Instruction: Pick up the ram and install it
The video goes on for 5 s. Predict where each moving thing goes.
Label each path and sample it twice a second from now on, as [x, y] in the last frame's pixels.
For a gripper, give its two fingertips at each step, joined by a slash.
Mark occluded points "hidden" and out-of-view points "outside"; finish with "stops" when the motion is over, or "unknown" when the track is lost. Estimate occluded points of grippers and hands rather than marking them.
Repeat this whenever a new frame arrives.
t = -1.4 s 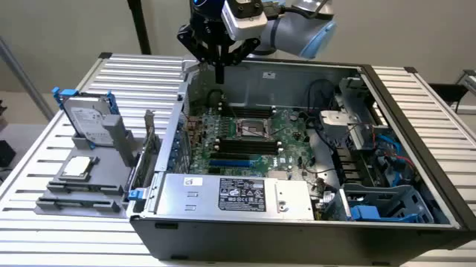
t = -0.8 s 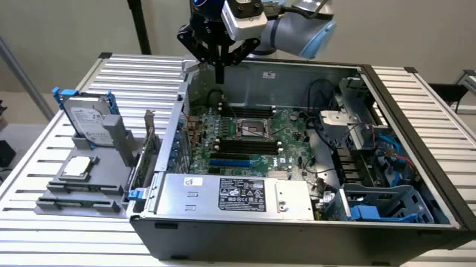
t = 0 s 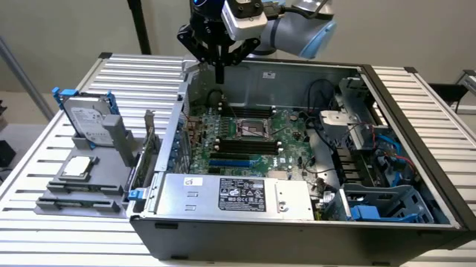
gripper: [219, 79]/[219, 79] [210, 79]/[210, 79] [197, 80]/[197, 80] [184, 80]/[184, 80] [171, 80]/[171, 80] [158, 80]/[157, 80] [145, 80]/[144, 80] [131, 80]/[131, 80] [118, 80]/[117, 80] [104, 81]/[104, 81] [90, 81]/[90, 81]

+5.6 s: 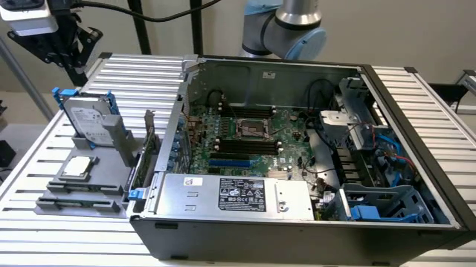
gripper: [80, 82]/[80, 82] [73, 87]/[72, 87] [68, 92]/[68, 92] [63, 97]/[62, 97] [58, 102]/[57, 102] [52, 108]/[52, 108] [47, 114]/[46, 114] [42, 120]/[42, 120] stops

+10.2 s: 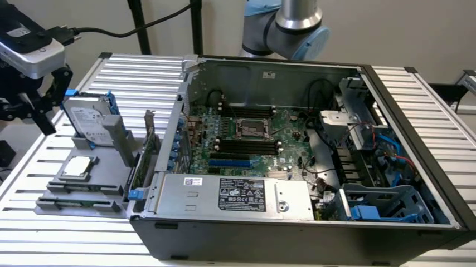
gripper: [50, 129]/[50, 129] [51, 130]/[51, 130] [53, 131]/[52, 131] [54, 132]/[54, 132] [55, 133]/[55, 133] [57, 134]/[56, 134] [58, 136]/[58, 136] [60, 137]/[60, 138] [61, 138]/[61, 139] [59, 139]/[59, 140] [55, 142]/[54, 142]

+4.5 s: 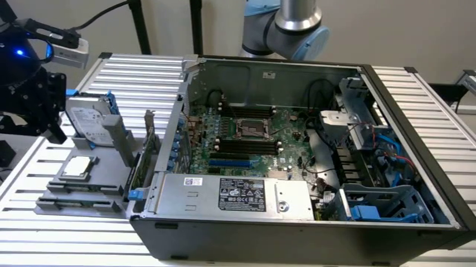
gripper: [59, 139]/[59, 140] [55, 142]/[54, 142] [52, 145]/[52, 145] [49, 148]/[49, 149] [47, 153]/[47, 154] [45, 160]/[45, 160] [44, 165]/[44, 166] [44, 167]/[43, 168] [47, 163]/[40, 172] [49, 159]/[37, 176] [49, 160]/[37, 177]

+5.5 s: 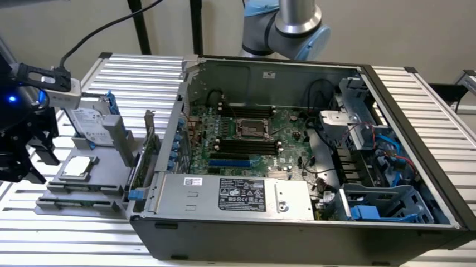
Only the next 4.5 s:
gripper: [52, 163]/[40, 180] [56, 167]/[45, 183] [62, 170]/[51, 186] [65, 173]/[55, 189] [68, 176]/[58, 192] [70, 179]/[61, 195] [72, 181]/[64, 197] [75, 183]/[67, 199] [77, 185]/[69, 201] [79, 188]/[71, 204]

